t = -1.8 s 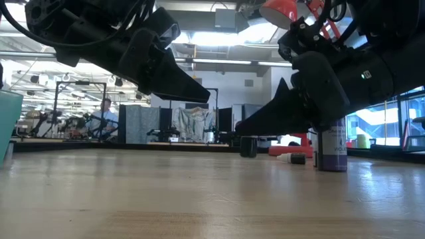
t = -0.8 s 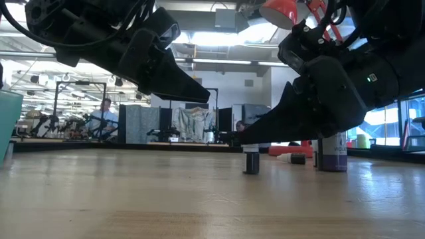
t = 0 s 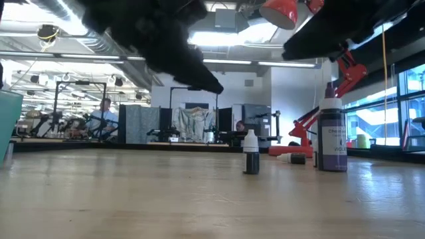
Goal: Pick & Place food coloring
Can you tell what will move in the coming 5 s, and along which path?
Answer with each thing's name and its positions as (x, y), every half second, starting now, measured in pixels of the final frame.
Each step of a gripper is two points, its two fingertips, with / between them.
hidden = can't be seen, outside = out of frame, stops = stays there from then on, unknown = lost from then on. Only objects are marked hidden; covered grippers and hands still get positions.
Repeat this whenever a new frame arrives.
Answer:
small dark dropper bottle with white cap: (251, 153) (251, 153) (251, 153) (251, 153) (251, 153) (251, 153) (251, 153) (251, 152) (189, 97) hidden hidden
robot's left gripper: (221, 90)/(214, 84) (244, 85)/(241, 82) (255, 111)/(253, 112) (252, 110)/(246, 110) (256, 139)/(248, 142) (254, 143)/(246, 147) (255, 141)/(248, 145) (254, 142)/(251, 144) (201, 101)/(197, 100) (38, 9)/(29, 0) outside
robot's right gripper: (283, 50)/(281, 58) (283, 57)/(283, 63) (286, 66)/(285, 71) (285, 66)/(285, 71) (290, 72)/(290, 77) (295, 77)/(295, 82) (295, 78)/(295, 83) (297, 81)/(297, 85) (298, 82)/(297, 86) (297, 81)/(297, 86) (295, 78)/(295, 83)

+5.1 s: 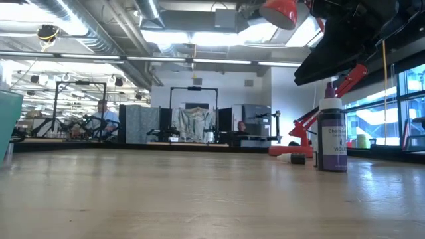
robot's left gripper: outside outside outside outside outside (114, 1)/outside (125, 23)/(119, 18) (112, 44)/(105, 39) stops
robot's right gripper: (295, 78)/(295, 83) (295, 78)/(295, 83) (295, 78)/(295, 84) (295, 78)/(295, 84) (293, 75)/(294, 81) (297, 10)/(290, 23) (293, 34)/(289, 43) (287, 24)/(282, 43) (312, 72)/(306, 82) (325, 113)/(318, 114) (331, 116)/(326, 118)

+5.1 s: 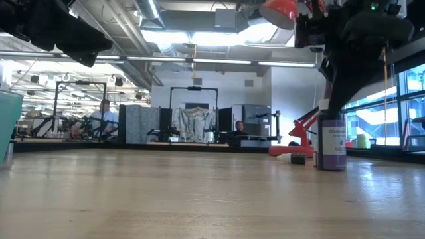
large violet food coloring bottle: (331, 130) (288, 78) (228, 89) (169, 99) (145, 114) (136, 123) stops
robot's left gripper: (111, 43)/(104, 37) (111, 44)/(104, 38) (111, 44)/(104, 38) (111, 43)/(104, 37) (110, 43)/(103, 37) (110, 43)/(102, 36) (90, 33)/(79, 25) (89, 5)/outside (83, 14)/(69, 2) (108, 6)/outside (122, 12)/(105, 2)
robot's right gripper: (331, 117)/(327, 117) (292, 67)/(291, 72) outside/(197, 0) (162, 66)/(164, 72) (153, 93)/(156, 100) (184, 80)/(184, 90) (241, 60)/(228, 73) (249, 7)/(238, 28) (245, 41)/(237, 55) stops

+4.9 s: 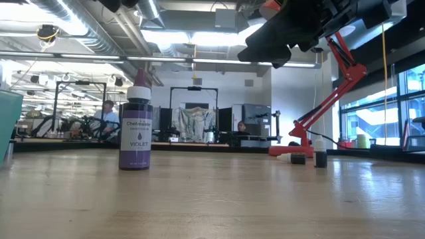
large violet food coloring bottle: (136, 123) (136, 123) (136, 123) (136, 123) (134, 98) (132, 70) hidden hidden hidden hidden hidden
robot's left gripper: (116, 9)/outside (150, 32)/(124, 12) (158, 53)/(147, 41) (147, 102)/(134, 95) (144, 103)/(137, 100) (113, 16)/outside outside outside outside outside outside
robot's right gripper: (245, 44)/(238, 58) (245, 44)/(238, 58) (248, 50)/(241, 64) (251, 56)/(244, 70) (251, 56)/(244, 70) (251, 56)/(244, 70) (251, 56)/(244, 70) (247, 47)/(240, 63) stops

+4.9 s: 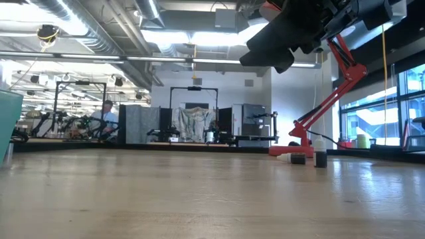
robot's left gripper: outside outside outside outside (83, 22)/(83, 15) (190, 20)/(188, 13) (179, 29)/(171, 15) (127, 52)/(115, 40) (122, 60)/(110, 47) stops
robot's right gripper: (247, 47)/(240, 62) (247, 47)/(240, 63) (247, 47)/(240, 62) (246, 46)/(239, 61) (243, 38)/(236, 54) (248, 50)/(241, 64) (254, 84)/(254, 92) (297, 112)/(302, 118) (306, 125)/(313, 128) (317, 152)/(323, 152) (312, 151)/(314, 151)

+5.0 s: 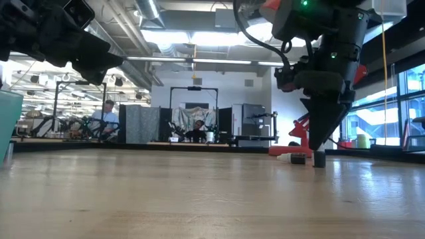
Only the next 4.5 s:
small dark dropper bottle with white cap: (319, 152) (250, 86) (162, 76) (129, 105) (132, 138) (133, 149) stops
robot's left gripper: (122, 60)/(110, 48) (122, 60)/(110, 48) (106, 20)/outside (86, 6)/outside (87, 6)/outside (86, 9)/outside (86, 10)/outside (86, 11)/outside (85, 16)/outside (86, 19)/outside
robot's right gripper: (312, 151)/(314, 151) (253, 90)/(255, 92) (154, 49)/(156, 53) (126, 118)/(129, 120) (128, 133)/(131, 134) (126, 146)/(132, 146) (123, 143)/(137, 146) (215, 139)/(213, 139) (269, 137)/(235, 148) (284, 113)/(263, 120)

